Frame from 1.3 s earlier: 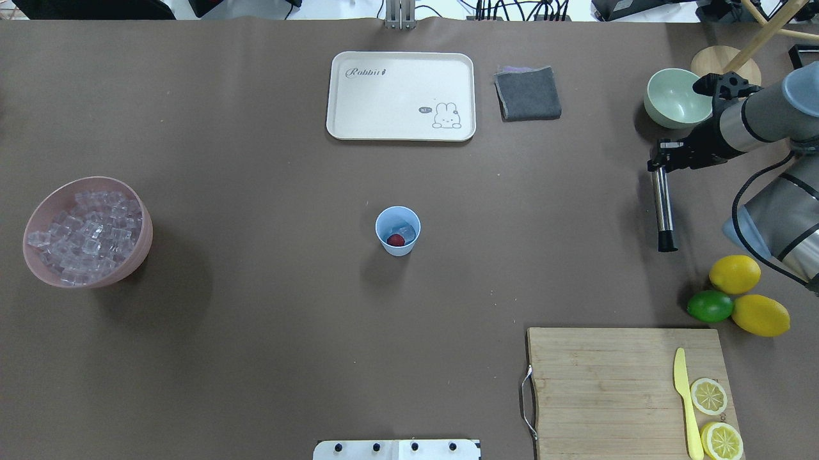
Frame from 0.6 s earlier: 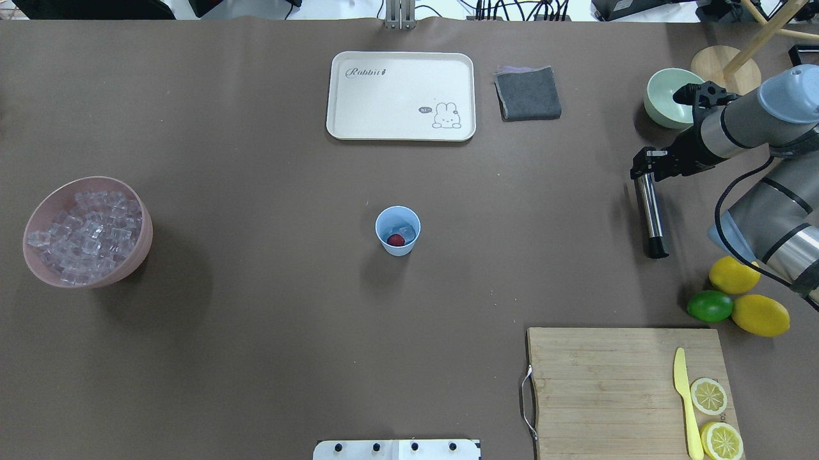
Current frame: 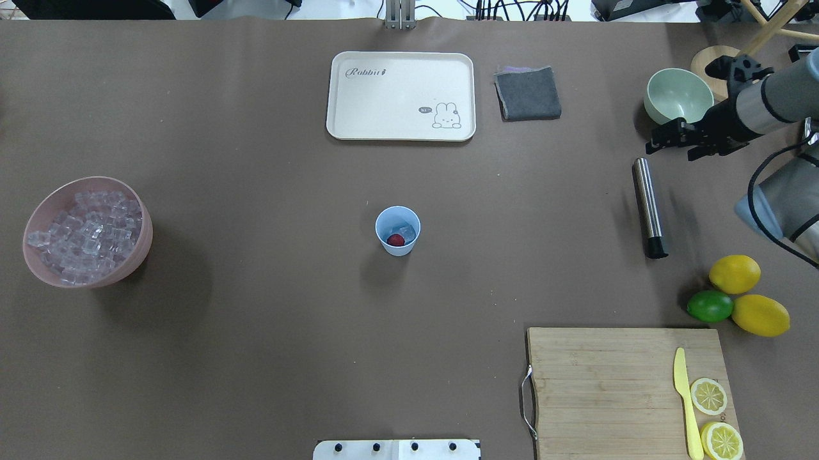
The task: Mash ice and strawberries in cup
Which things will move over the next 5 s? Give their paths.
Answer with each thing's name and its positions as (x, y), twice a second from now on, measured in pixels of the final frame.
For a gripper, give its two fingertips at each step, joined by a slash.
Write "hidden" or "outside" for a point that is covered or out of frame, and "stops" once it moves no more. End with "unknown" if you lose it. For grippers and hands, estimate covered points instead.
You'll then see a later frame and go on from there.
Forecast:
robot's right gripper: (651, 145)/(690, 152) (734, 108)/(773, 116) outside outside outside outside outside outside outside outside outside

